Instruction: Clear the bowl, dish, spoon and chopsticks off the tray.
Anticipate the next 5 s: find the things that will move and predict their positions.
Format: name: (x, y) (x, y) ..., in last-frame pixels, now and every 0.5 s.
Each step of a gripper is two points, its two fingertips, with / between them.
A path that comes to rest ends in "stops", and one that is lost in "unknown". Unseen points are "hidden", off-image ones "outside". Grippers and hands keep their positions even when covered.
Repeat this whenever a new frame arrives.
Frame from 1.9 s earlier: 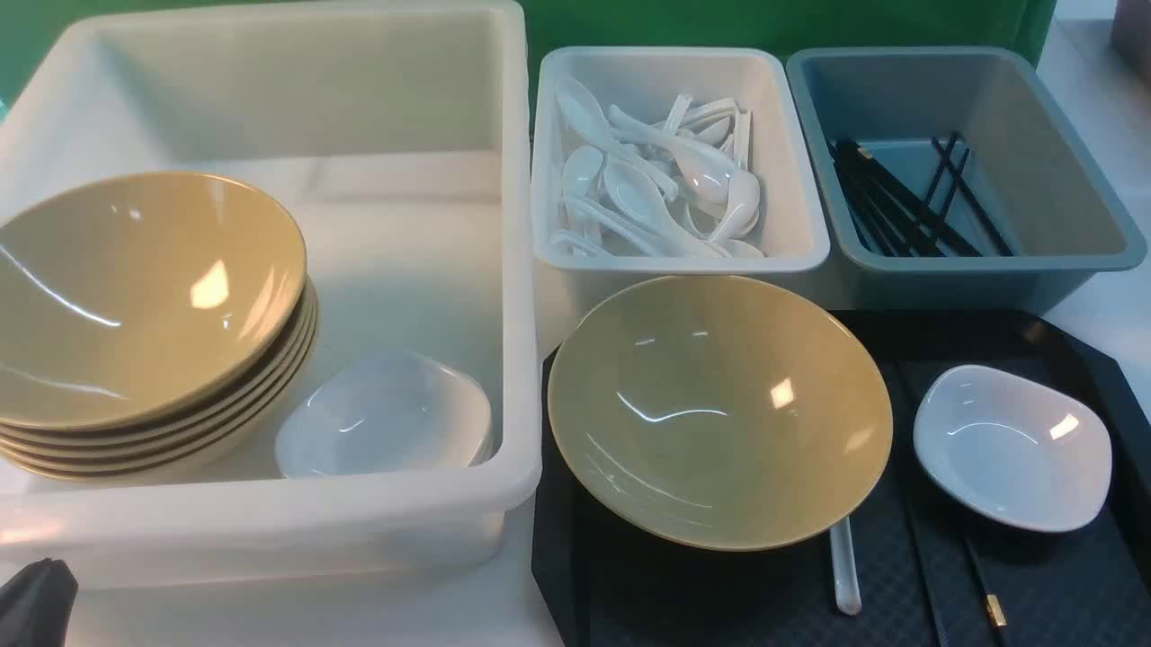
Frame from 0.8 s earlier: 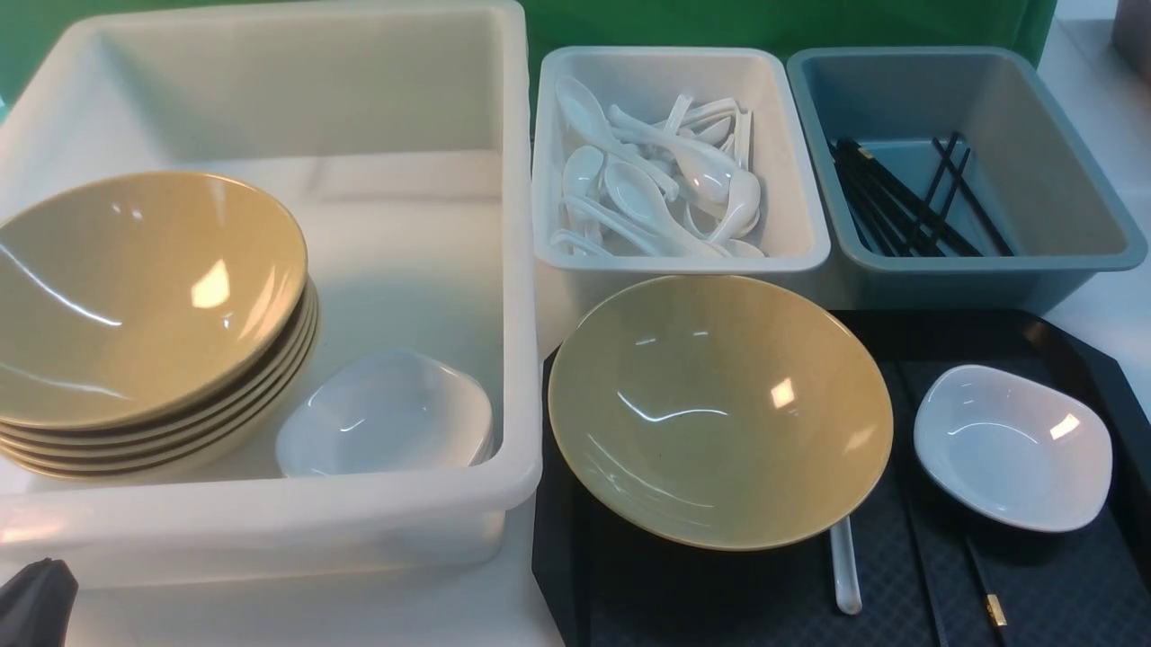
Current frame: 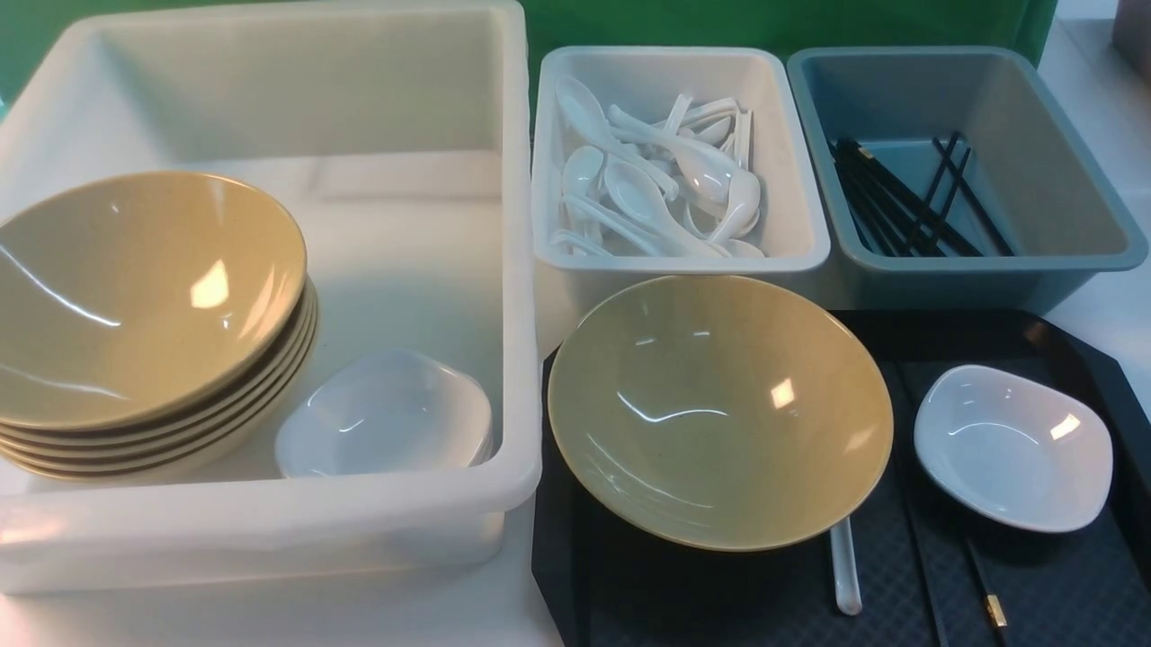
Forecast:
tan bowl: (719, 412) (719, 412) (719, 412) (719, 412) (719, 412) (732, 422) (749, 435) (755, 440) (755, 440) (798, 471) (826, 415)
robot's left gripper: outside outside outside (368, 254)/(368, 254) (724, 330)/(724, 330) (812, 495)/(812, 495) (810, 427)/(810, 427) (665, 306)/(683, 320) (638, 341)/(676, 372) (680, 389)/(689, 395) (727, 306)/(728, 308)
robot's right gripper: outside outside outside (1149, 510)/outside (1142, 462)/(1147, 459) (1121, 479)/(1127, 476) (1108, 478)/(1113, 475) stops

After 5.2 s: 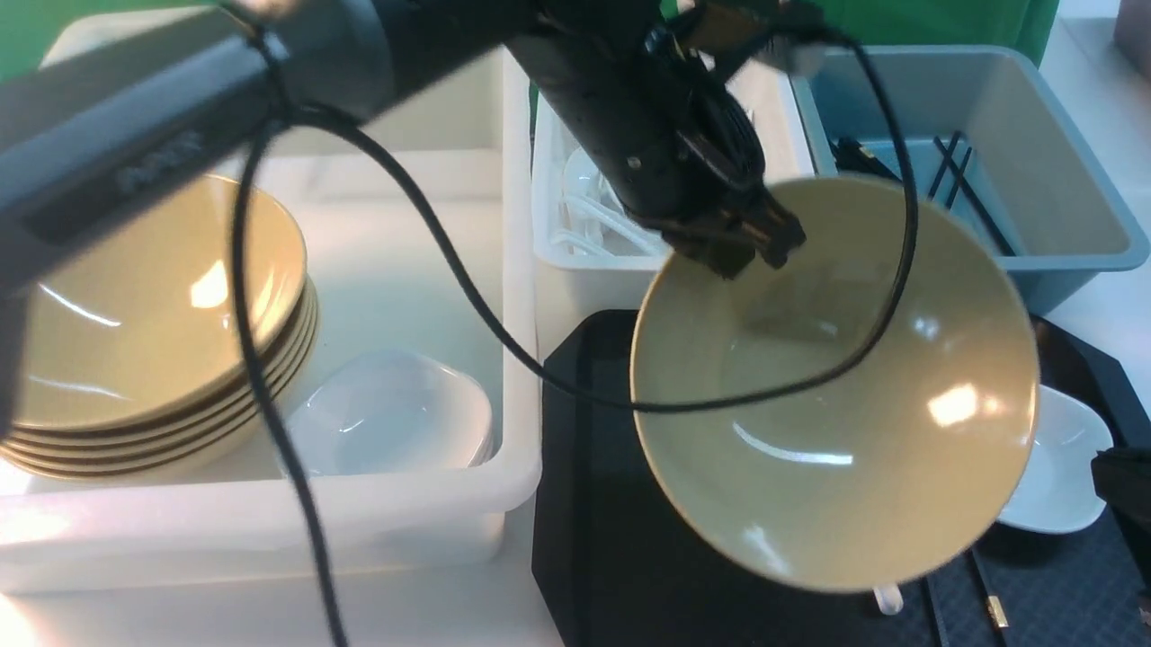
tan bowl: (834, 383) (446, 32) (129, 205) (129, 268) (125, 281) stops
white soup spoon: (847, 489) (847, 489) (847, 489) (847, 489) (844, 490) (840, 492) (843, 492) (793, 281) (729, 142) (665, 192) (647, 205)
robot's left gripper: (732, 256)/(734, 257) outside outside outside outside (108, 304)/(110, 305) (146, 569)/(146, 569) (96, 533)/(97, 533) (70, 490)/(71, 490) (79, 511)/(80, 511) (72, 497)/(72, 497)
robot's right gripper: (1106, 477)/(1114, 472) (1105, 477)/(1114, 472) (1101, 473)/(1113, 466) (1101, 469)/(1114, 462) (1090, 483)/(1108, 476) (970, 522)/(1014, 505) (848, 552)/(889, 527) (857, 527)/(867, 519) (744, 52)/(757, 45) (721, 119)/(769, 93) (1024, 374)/(1076, 354)

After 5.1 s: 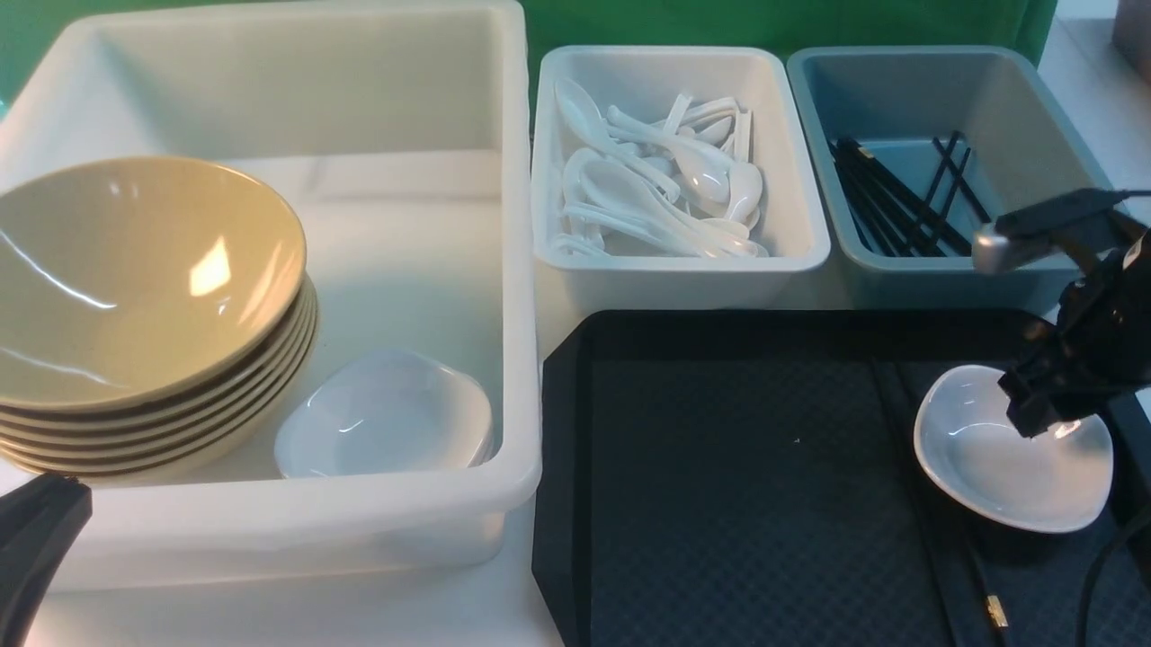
small white dish: (1013, 448) (1013, 448) (964, 457) (887, 304) (354, 306) (378, 421) (387, 417) stops
pair of black chopsticks: (933, 509) (933, 509) (896, 509) (887, 509) (887, 509) (887, 509) (887, 509) (887, 509) (858, 523) (909, 323) (945, 180)
robot's right gripper: (1020, 418)/(1071, 399) (999, 391)/(1048, 371) (1015, 429)/(1030, 423) (947, 248)/(955, 245) (429, 243)/(437, 234) (443, 256)/(488, 220) (903, 302)/(957, 277) (872, 535)/(923, 512) (869, 533)/(882, 523) (896, 191)/(914, 175) (908, 131)/(924, 128)

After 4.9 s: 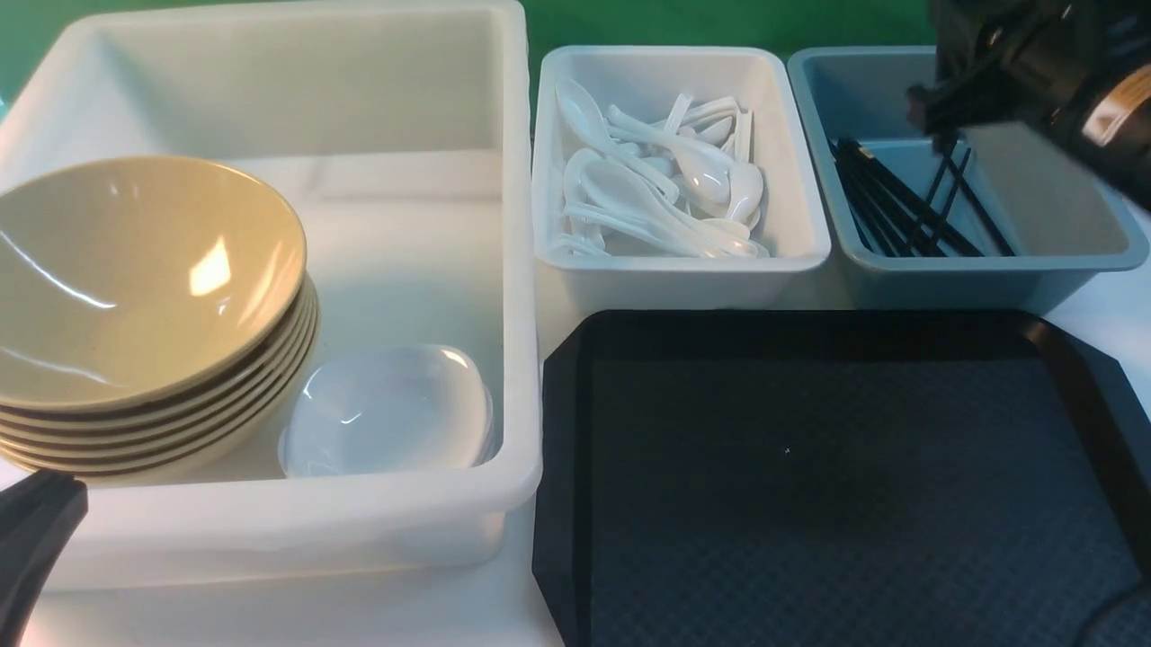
pair of black chopsticks: (946, 176) (942, 189) (937, 202) stops
robot's left gripper: (65, 491)/(66, 492) (54, 495)/(55, 495) (56, 499)/(57, 500) (57, 501)/(58, 501) (60, 505)/(61, 505) (61, 505)/(62, 506) (61, 505)/(62, 506) (61, 505)/(62, 506) (60, 511)/(61, 512) (45, 550)/(45, 550) (90, 582)/(90, 582)
robot's right gripper: (930, 20)/(950, 13) (901, 109)/(942, 113) outside outside outside outside outside outside stops

